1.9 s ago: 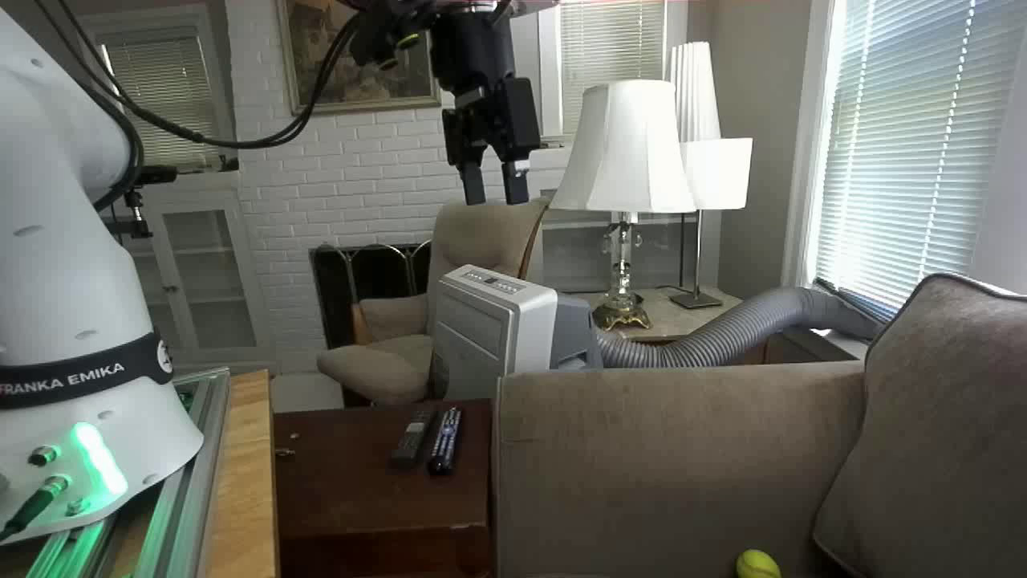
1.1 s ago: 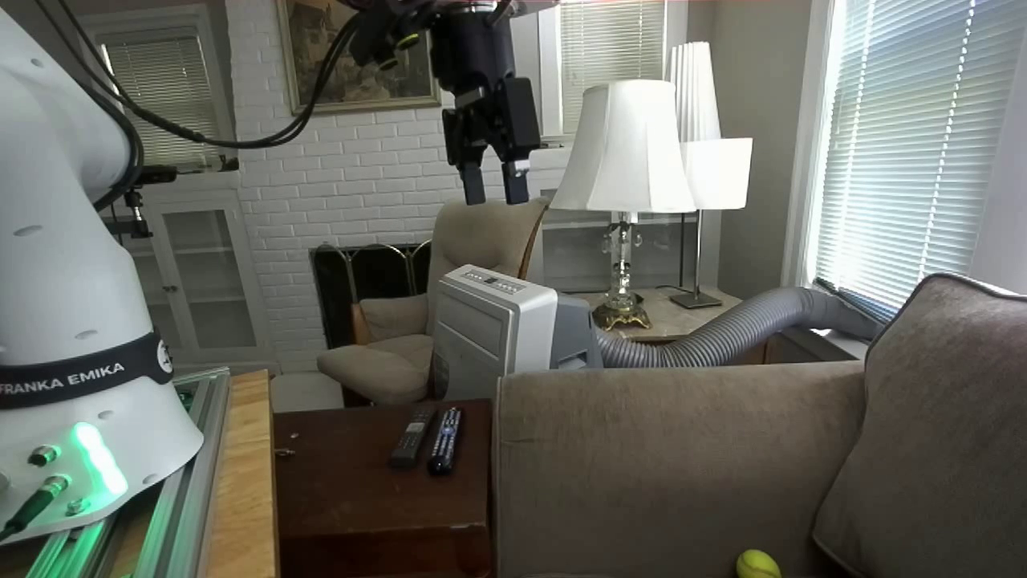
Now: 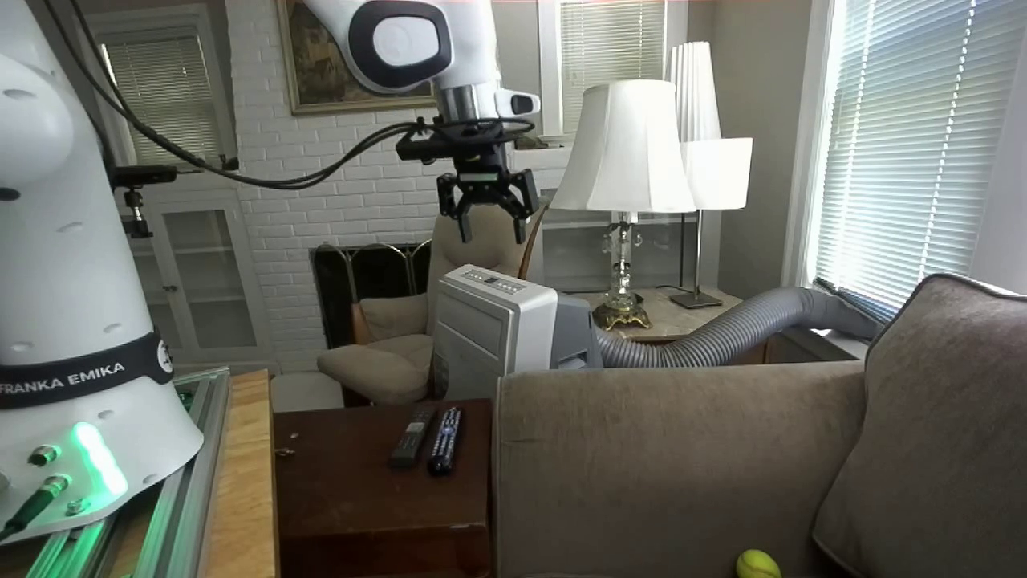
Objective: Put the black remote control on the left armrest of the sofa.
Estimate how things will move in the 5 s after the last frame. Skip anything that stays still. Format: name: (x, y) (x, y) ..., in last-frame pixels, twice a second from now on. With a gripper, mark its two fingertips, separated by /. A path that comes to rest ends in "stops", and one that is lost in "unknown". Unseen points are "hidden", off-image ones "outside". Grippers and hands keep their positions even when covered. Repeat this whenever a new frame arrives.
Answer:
gripper: (521, 242)/(471, 242) (492, 279)/(442, 279) (485, 293)/(435, 293) (470, 323)/(422, 321) (465, 363)/(420, 363) (459, 391)/(415, 390) (467, 398)/(426, 401) (461, 408)/(420, 410) (472, 416)/(431, 419) (478, 426)/(437, 430) (476, 427)/(436, 431)

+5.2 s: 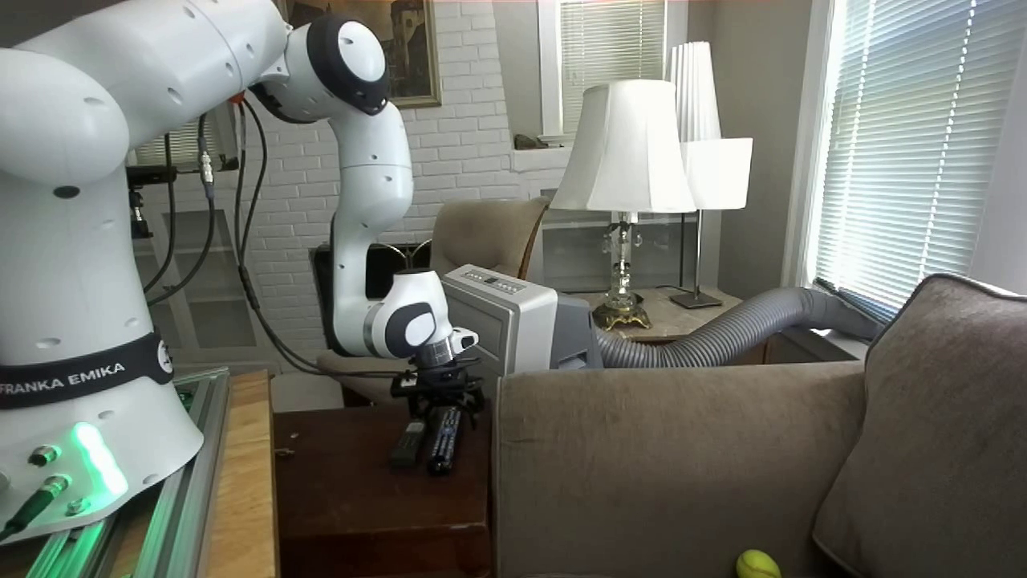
glossy black remote control: (446, 440) (446, 440) (446, 440) (448, 439) (445, 419) (447, 386) (476, 348) (508, 337) (527, 330) (549, 332) (549, 342)
gripper: (473, 426)/(433, 430) (470, 431)/(431, 434) (466, 435)/(437, 438) (463, 434)/(442, 437) (464, 418)/(442, 420) (460, 383)/(438, 385) (498, 339)/(476, 343) (527, 332)/(504, 334) (550, 326)/(526, 327) (568, 330)/(543, 334) (567, 339)/(542, 342)

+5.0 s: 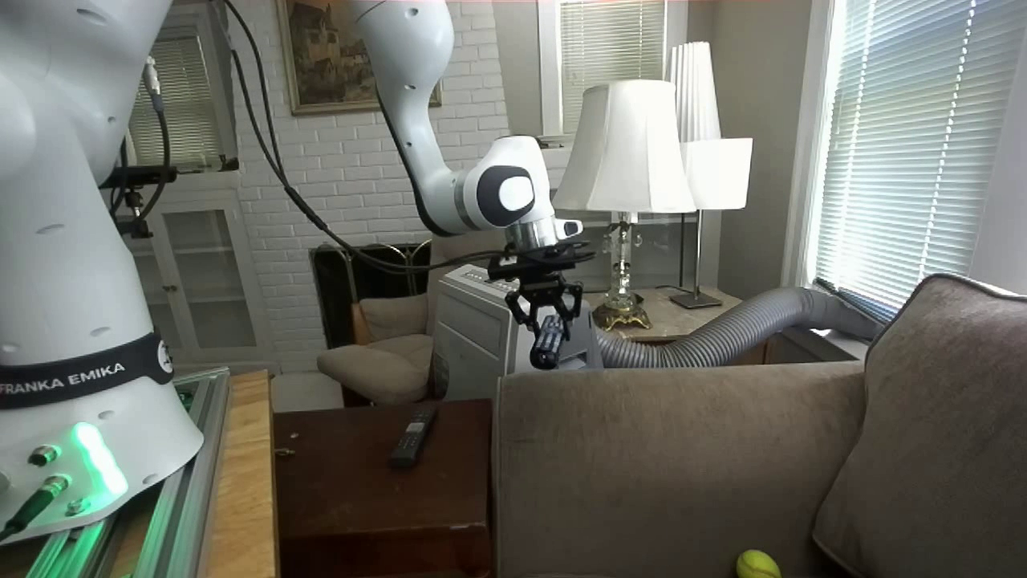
glossy black remote control: (549, 342) (583, 340) (581, 360) (573, 370) (567, 376) stops
gripper: (567, 339)/(542, 342) (602, 336)/(578, 345) (598, 357)/(575, 365) (586, 365)/(563, 372) (583, 372)/(560, 377) (584, 373)/(561, 378) (586, 372)/(561, 377) (593, 367)/(552, 375) (599, 348)/(557, 355) (583, 319)/(541, 323) (523, 314)/(488, 315)

